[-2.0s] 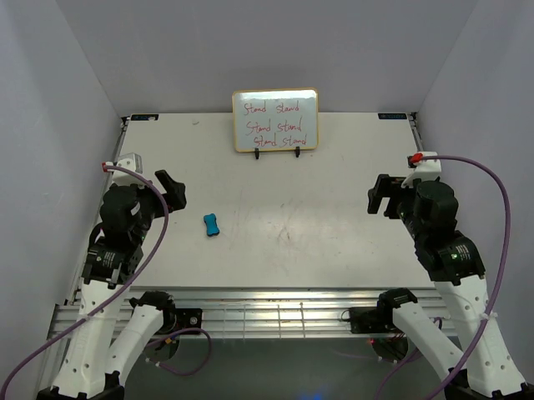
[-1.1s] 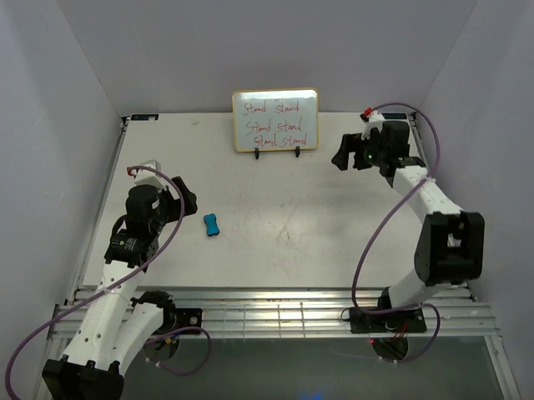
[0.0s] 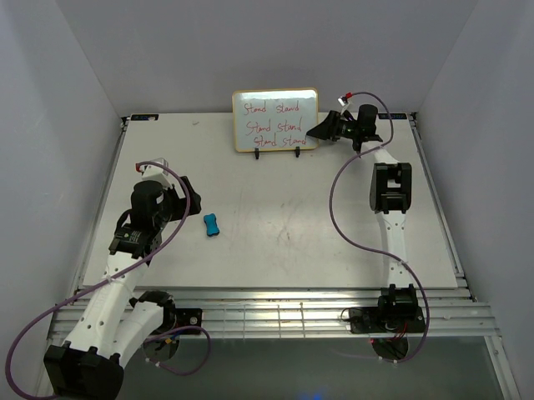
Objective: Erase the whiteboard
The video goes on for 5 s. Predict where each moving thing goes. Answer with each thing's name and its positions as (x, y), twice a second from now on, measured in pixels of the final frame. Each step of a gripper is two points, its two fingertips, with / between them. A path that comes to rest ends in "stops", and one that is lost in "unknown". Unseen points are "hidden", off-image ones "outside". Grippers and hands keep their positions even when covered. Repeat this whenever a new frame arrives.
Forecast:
yellow-framed whiteboard: (275, 120) (275, 120) (276, 122) (281, 124) (287, 124) (299, 136) (311, 165) (311, 186) (310, 195) (309, 200) (308, 202)
blue eraser: (211, 225) (211, 225) (211, 225) (211, 225) (211, 225) (211, 225) (211, 225) (211, 225) (210, 225) (209, 225) (217, 215)
wire easel stand: (276, 135) (276, 135) (276, 137) (277, 145) (279, 154) stops
robot's left gripper: (172, 202)/(199, 196) (174, 202)/(201, 196) (176, 203)/(203, 197) (178, 203)/(205, 198) (180, 202)/(207, 198) (177, 205)/(203, 199) (187, 226)/(211, 213) (197, 232)/(219, 222) (199, 228)/(216, 222) (203, 225)/(216, 221) (205, 224)/(214, 222)
robot's right gripper: (307, 132)/(314, 132) (304, 128)/(308, 129) (305, 132)/(305, 132) (310, 153)/(310, 153) (315, 145)/(315, 145) (325, 140)/(325, 139) (335, 194)/(336, 194) (336, 218)/(337, 217) (335, 222)/(336, 222) stops

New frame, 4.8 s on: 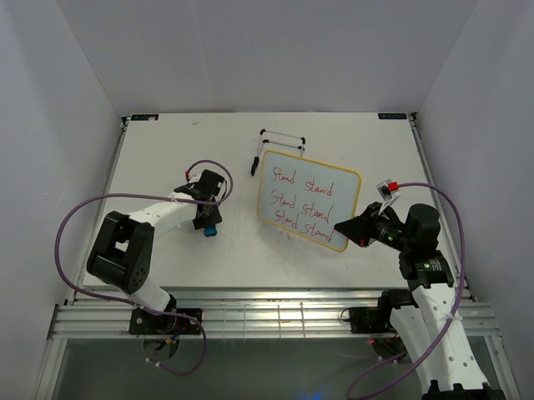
yellow-framed whiteboard: (309, 201) (306, 203) (301, 203) (300, 200) (304, 198) (303, 199) (303, 197) (305, 189) (308, 184) (307, 190) (305, 194)
blue eraser: (209, 225) (226, 203) (259, 177) (257, 174) (283, 177) (297, 178) (271, 170) (275, 172) (315, 175) (321, 171) (315, 173)
robot's left gripper: (204, 226)/(214, 222) (213, 214)/(222, 212) (256, 172)/(264, 173) (251, 173)/(260, 174) (265, 174)/(274, 175) (316, 184)/(325, 186) (244, 164)/(253, 163) (267, 172)/(275, 173) (319, 172)/(328, 174) (321, 172)/(331, 175) (294, 164)/(303, 165)
robot's right gripper: (335, 224)/(336, 224) (334, 225)/(335, 225) (331, 227)/(332, 227) (331, 224)/(331, 223) (330, 221)/(331, 221) (331, 220)/(332, 220) (331, 221)/(331, 221) (331, 214)/(332, 213) (330, 212)/(330, 211) (330, 215)/(331, 214) (329, 218)/(330, 218)

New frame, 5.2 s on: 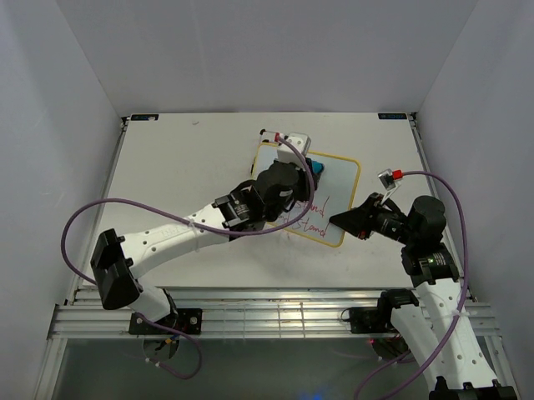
yellow-framed whiteboard: (305, 194) (300, 194) (307, 185) (310, 178) (310, 175) (313, 173) (315, 167) (320, 161) (320, 163) (322, 163) (324, 171)
blue eraser: (315, 175) (334, 198) (295, 196) (306, 200) (326, 206) (303, 195) (327, 208) (333, 204) (327, 204) (319, 196) (334, 200)
robot's left gripper: (309, 175)/(319, 177) (327, 199)/(337, 202) (282, 197)/(290, 198) (322, 206)/(331, 210) (320, 203)/(329, 205) (298, 194)/(306, 194) (323, 208)/(332, 211) (329, 203)/(339, 205) (322, 202)/(331, 203) (313, 196)/(322, 197) (328, 204)/(338, 207)
robot's right gripper: (329, 217)/(330, 217) (329, 217)/(329, 217) (332, 210)/(333, 210) (334, 204)/(334, 203) (335, 202)/(336, 202) (337, 201)/(337, 201) (339, 195)/(340, 195) (344, 190)/(344, 190) (343, 193)/(343, 192) (343, 193)/(343, 193) (345, 197)/(345, 197)

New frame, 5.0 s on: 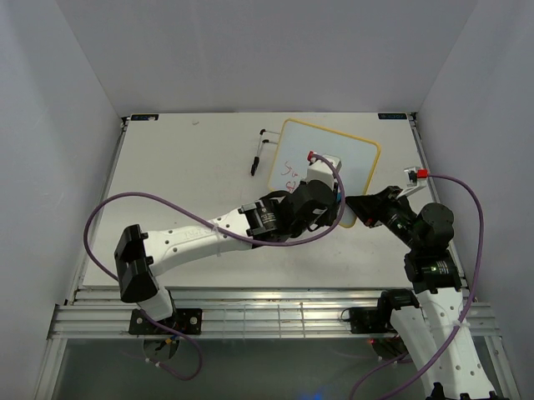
yellow-framed whiteboard: (324, 172) (320, 177) (321, 175) (322, 169) (322, 166) (319, 166) (317, 162) (318, 163) (313, 170) (308, 175) (309, 173)
blue eraser: (335, 200) (336, 202) (333, 208) (326, 203) (300, 187) (275, 179) (259, 166) (272, 159) (299, 173) (293, 182) (255, 178)
robot's left gripper: (329, 204)/(338, 207) (330, 210)/(339, 213) (329, 219)/(338, 222) (329, 213)/(338, 216) (297, 194)/(306, 195) (264, 176)/(273, 176) (255, 165)/(263, 165) (265, 155)/(274, 156) (295, 173)/(304, 175) (288, 179)/(296, 180) (251, 177)/(259, 177)
robot's right gripper: (345, 197)/(345, 197) (343, 199)/(344, 199) (344, 198)/(345, 198) (345, 194)/(345, 194) (344, 194)/(344, 194) (340, 193)/(341, 193) (339, 192)/(340, 191) (339, 193)/(340, 192) (336, 195)/(337, 195) stops

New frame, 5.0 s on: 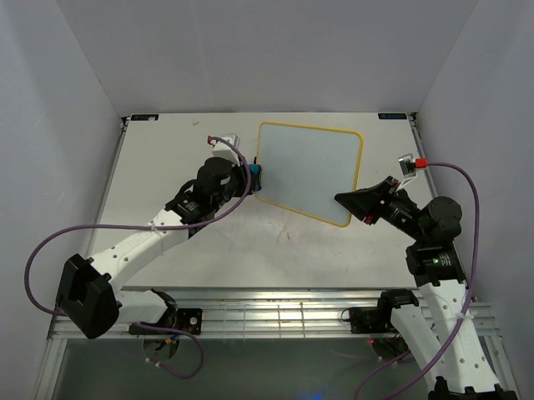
yellow-framed whiteboard: (309, 173) (309, 169) (307, 167) (309, 167) (308, 172) (303, 190) (301, 209) (301, 206) stops
blue eraser: (255, 178) (267, 183) (268, 187) (277, 189) (304, 199) (314, 200) (297, 199) (314, 222) (318, 227) (322, 225) (323, 223)
robot's left gripper: (251, 177)/(259, 177) (268, 183)/(275, 184) (265, 186)/(273, 187) (257, 184)/(265, 185) (304, 197)/(311, 199) (308, 197)/(316, 199) (278, 188)/(286, 188) (309, 221)/(316, 225) (310, 224)/(317, 230) (315, 219)/(323, 225) (318, 215)/(326, 220)
robot's right gripper: (335, 195)/(336, 194) (337, 190)/(338, 189) (339, 186)/(340, 184) (340, 185)/(341, 184) (341, 182)/(343, 182) (340, 184)/(341, 184) (336, 196)/(337, 196) (340, 191)/(341, 191) stops

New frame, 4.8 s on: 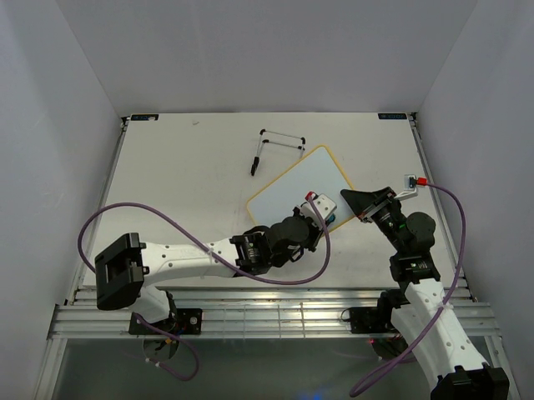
yellow-framed whiteboard: (302, 202) (301, 204) (301, 207) (305, 208) (310, 199) (312, 193) (309, 174) (302, 164) (296, 163) (290, 154) (284, 143)
blue eraser: (325, 223) (320, 223) (299, 214) (239, 204) (217, 220) (219, 232) stops
robot's left gripper: (318, 217)/(325, 223) (318, 211)/(326, 216) (299, 219)/(308, 222) (222, 187)/(230, 184) (214, 228)/(221, 224) (211, 223)/(236, 212) (251, 206)/(266, 208) (260, 196)/(268, 208) (259, 208)/(259, 209) (261, 198)/(261, 199) (258, 174)/(259, 175)
robot's right gripper: (342, 190)/(342, 190) (341, 190)/(342, 190) (341, 191)/(341, 191) (344, 195)/(344, 195) (350, 182)/(350, 182) (348, 184)/(349, 184) (356, 159)/(357, 159) (351, 152)/(352, 152) (359, 152)/(359, 151) (351, 152)/(358, 146) (346, 165)/(367, 161)

